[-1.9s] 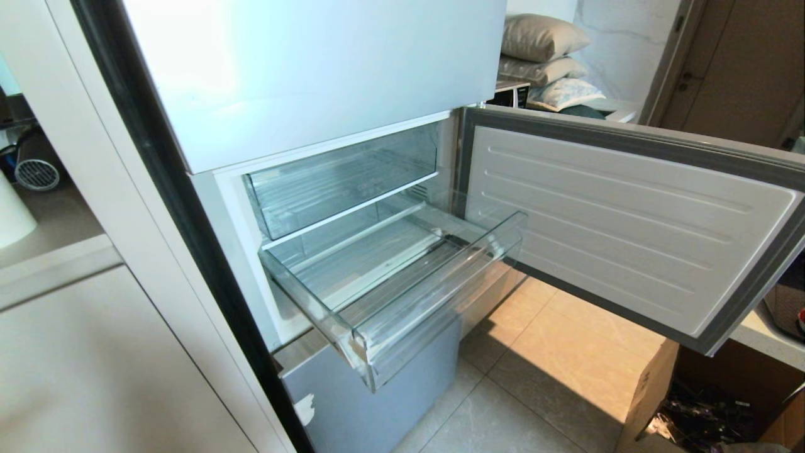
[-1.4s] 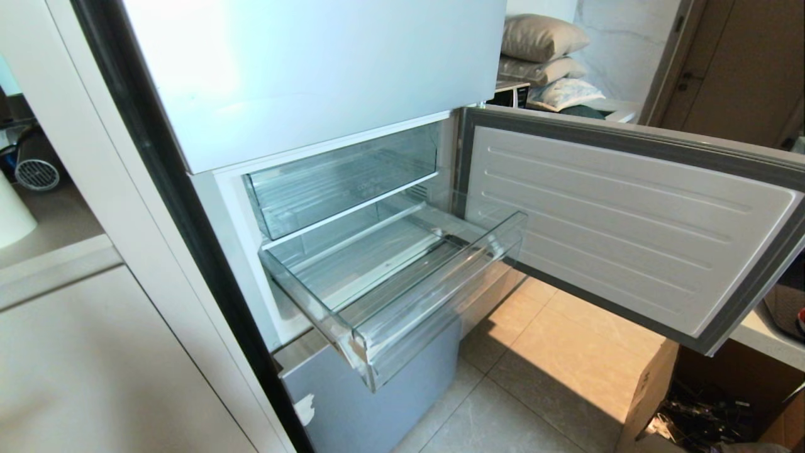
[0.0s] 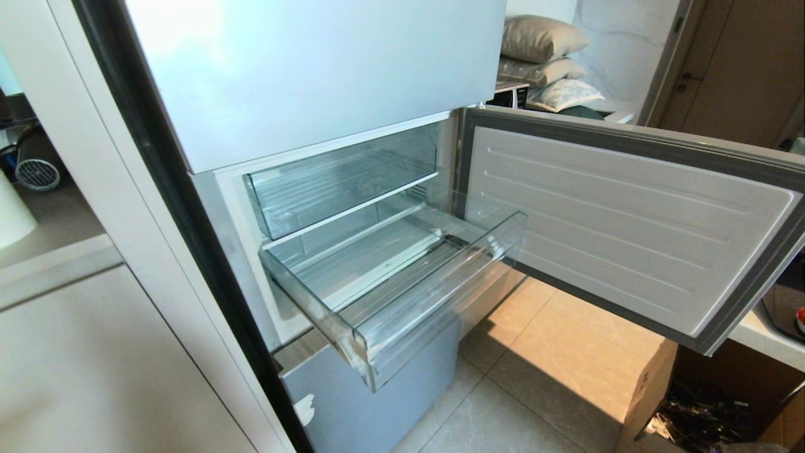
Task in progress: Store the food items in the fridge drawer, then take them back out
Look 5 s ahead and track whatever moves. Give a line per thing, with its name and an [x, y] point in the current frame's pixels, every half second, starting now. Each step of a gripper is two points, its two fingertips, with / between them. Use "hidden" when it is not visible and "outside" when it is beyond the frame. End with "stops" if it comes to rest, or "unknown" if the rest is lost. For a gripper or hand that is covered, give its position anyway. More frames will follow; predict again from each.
red apple: hidden [797, 420] hidden hidden hidden hidden hidden [770, 357] [685, 287] [655, 271] [649, 273]
clear plastic fridge drawer: [392, 279] [392, 279] [392, 279] [392, 279] [449, 280] [554, 295] [629, 309] stops
black robot gripper: outside [776, 416]/[804, 405] outside outside outside outside outside [735, 353]/[785, 337] [653, 282]/[691, 273] [628, 264]/[658, 258] [625, 267]/[654, 260]

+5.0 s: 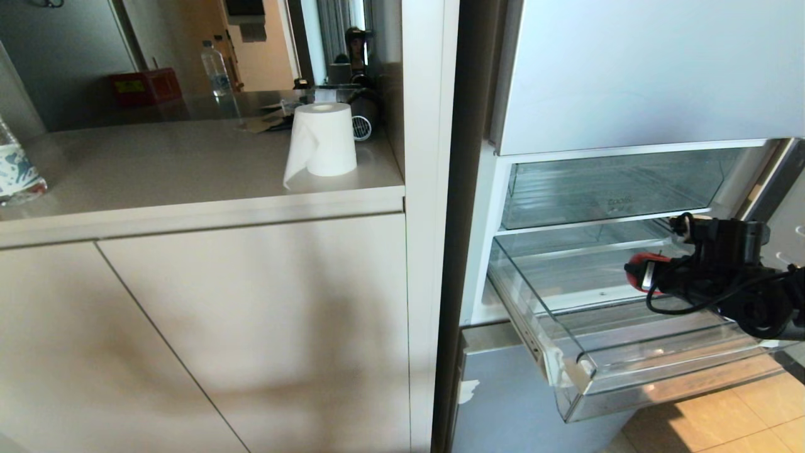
red apple: [649, 273] [651, 274] [652, 277] [653, 279] [652, 280] [652, 280] [651, 281] [650, 281] [561, 258] [457, 245] [431, 243]
clear plastic fridge drawer: [635, 312] [635, 312] [635, 312] [635, 312] [635, 312] [635, 312] [635, 312] [634, 312] [548, 292] [434, 281] [406, 281]
black robot gripper: [625, 267]/[654, 260] [626, 267]/[665, 255] [631, 254]/[669, 244] [637, 241]/[672, 234] outside outside outside outside outside outside outside

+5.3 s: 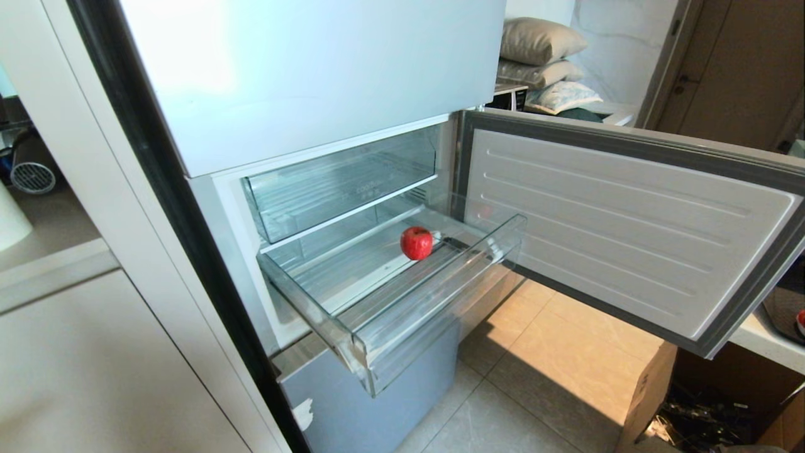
small orange pumpkin: [804, 322] [804, 322] [804, 322] hidden hidden hidden hidden hidden hidden hidden [770, 449]

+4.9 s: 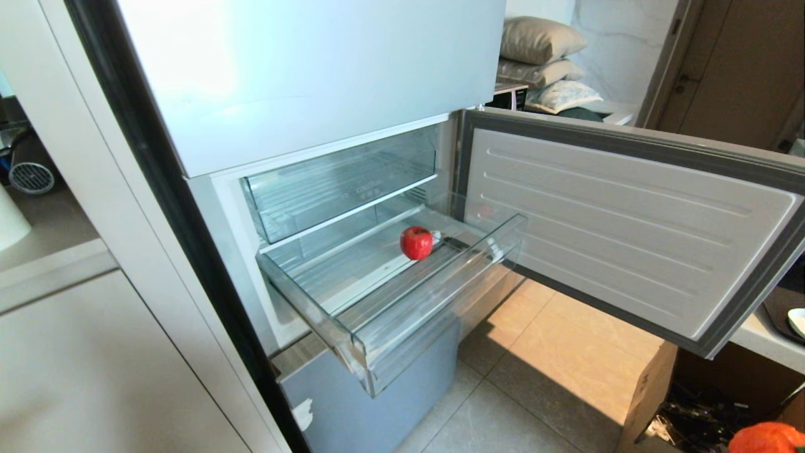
red apple: [418, 243] [418, 243] [418, 243] [496, 257] [585, 273] [670, 288] [678, 291] [678, 291] [678, 291] hidden hidden
small orange pumpkin: [770, 449] hidden hidden hidden hidden hidden [790, 432] [725, 326] [634, 279] [607, 289] [593, 297]
clear plastic fridge drawer: [391, 282] [391, 282] [391, 282] [472, 294] [565, 307] [652, 320] [660, 323] stops
black robot gripper: outside outside outside outside outside outside outside [694, 321]/[739, 310] [610, 277]/[645, 271] [584, 287]/[617, 280] [571, 293]/[607, 285]

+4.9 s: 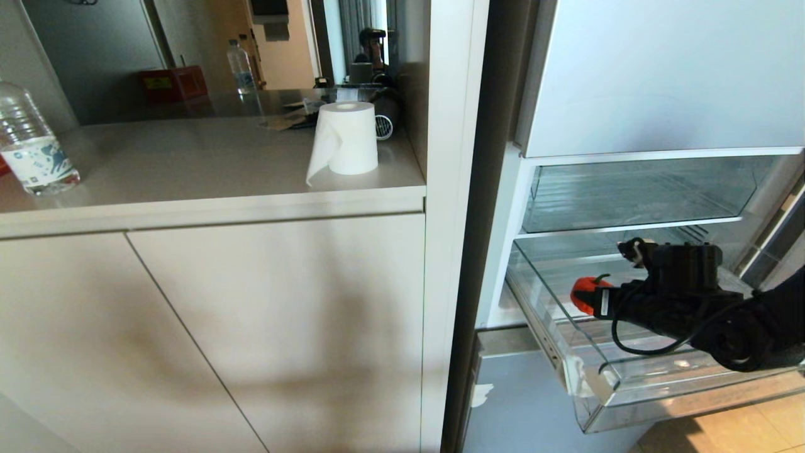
red apple: hidden hidden hidden [678, 291] [678, 291] [675, 288] [653, 270] [618, 241] [607, 232] [599, 224] [598, 224]
small orange pumpkin: [594, 296] [590, 302] [590, 302] [590, 302] [590, 302] [588, 300] [573, 281] [546, 250] [538, 240] [532, 232] [532, 232]
clear plastic fridge drawer: [660, 323] [660, 323] [660, 323] [660, 323] [660, 323] [658, 320] [639, 299] [610, 263] [603, 253] [597, 245] [597, 245]
black robot gripper: [572, 293]/[604, 286] [569, 292]/[616, 282] outside outside outside [748, 412]/[774, 402] [687, 340]/[698, 337] [629, 298]/[638, 296] [637, 297]/[645, 295] [643, 297]/[650, 294] outside

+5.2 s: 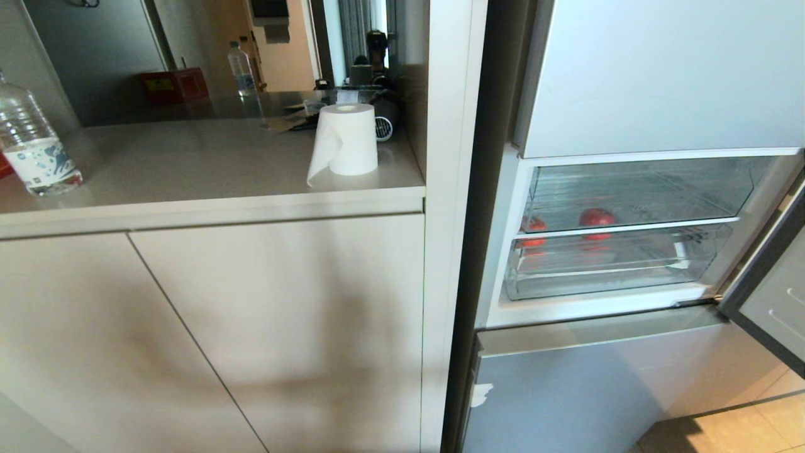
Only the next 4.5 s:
red apple: [597, 224] [597, 224] [581, 222] [482, 209] [394, 206] [383, 206] [373, 206] stops
small orange pumpkin: [532, 232] [532, 232] [515, 232] [424, 225] [338, 229] [329, 230] [319, 231] stops
clear plastic fridge drawer: [597, 245] [597, 245] [579, 244] [474, 234] [380, 233] [370, 233] [360, 234] stops

